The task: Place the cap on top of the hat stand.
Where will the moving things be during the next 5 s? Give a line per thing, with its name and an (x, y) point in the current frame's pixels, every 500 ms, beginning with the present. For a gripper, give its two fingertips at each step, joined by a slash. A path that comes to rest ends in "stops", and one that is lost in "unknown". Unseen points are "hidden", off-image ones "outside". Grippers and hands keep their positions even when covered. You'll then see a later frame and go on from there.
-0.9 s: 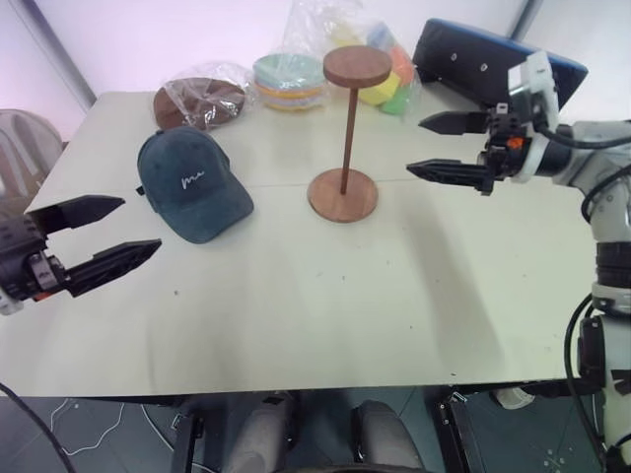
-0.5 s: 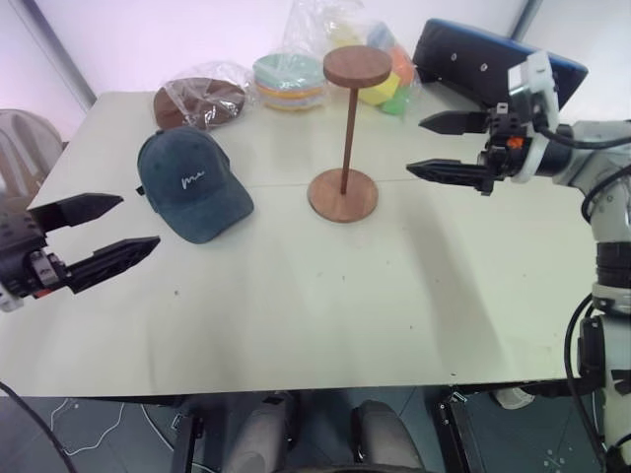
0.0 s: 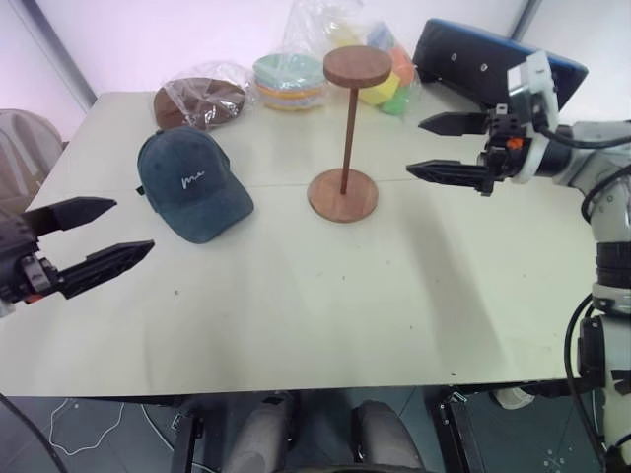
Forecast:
dark teal baseball cap: (193, 183) (193, 183) (193, 183) (193, 183) (193, 183) (193, 183) (192, 174) (194, 165) (192, 102) (235, 5) (325, 0)
left gripper: (116, 202)/(155, 242) (131, 218)/(171, 254) (146, 229)/(185, 262) (175, 227)/(206, 259) (180, 213)/(209, 246) (184, 206)/(207, 238) (187, 211)/(196, 222) (181, 204)/(187, 209) (175, 158)/(181, 163) (205, 64)/(213, 72) (278, 34)/(286, 43)
right gripper: (418, 125)/(405, 168) (414, 131)/(402, 173) (410, 139)/(398, 180) (409, 139)/(397, 181) (412, 139)/(399, 182) (416, 136)/(402, 178) (418, 134)/(404, 177) (417, 133)/(404, 177) (419, 134)/(405, 177) (447, 115)/(430, 154) (453, 116)/(434, 154)

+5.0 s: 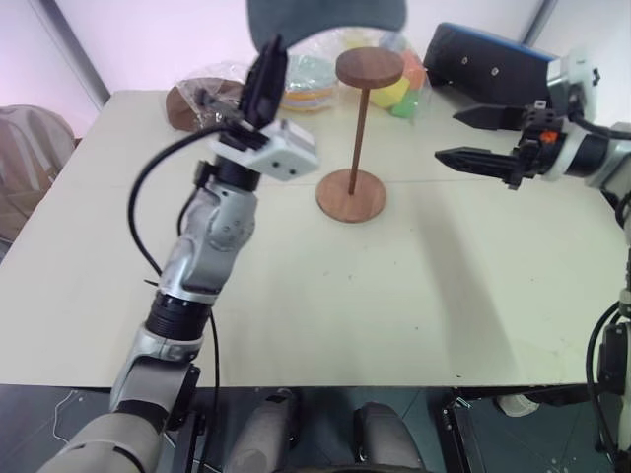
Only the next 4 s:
dark teal baseball cap: (325, 0) (358, 28) (372, 75) (364, 113) (361, 124) (359, 124) (354, 124) stops
left gripper: (278, 34)/(286, 43) (314, 101)/(318, 109) (330, 137)/(333, 146) (316, 160)/(333, 187) (276, 155)/(309, 198) (216, 144)/(256, 186) (176, 141)/(216, 179) (175, 130)/(209, 170) (175, 119)/(203, 162)
right gripper: (453, 116)/(434, 154) (452, 124)/(433, 162) (451, 128)/(434, 166) (456, 128)/(439, 166) (469, 116)/(451, 155) (474, 111)/(456, 152) (475, 110)/(455, 153) (471, 112)/(452, 155) (468, 113)/(449, 157)

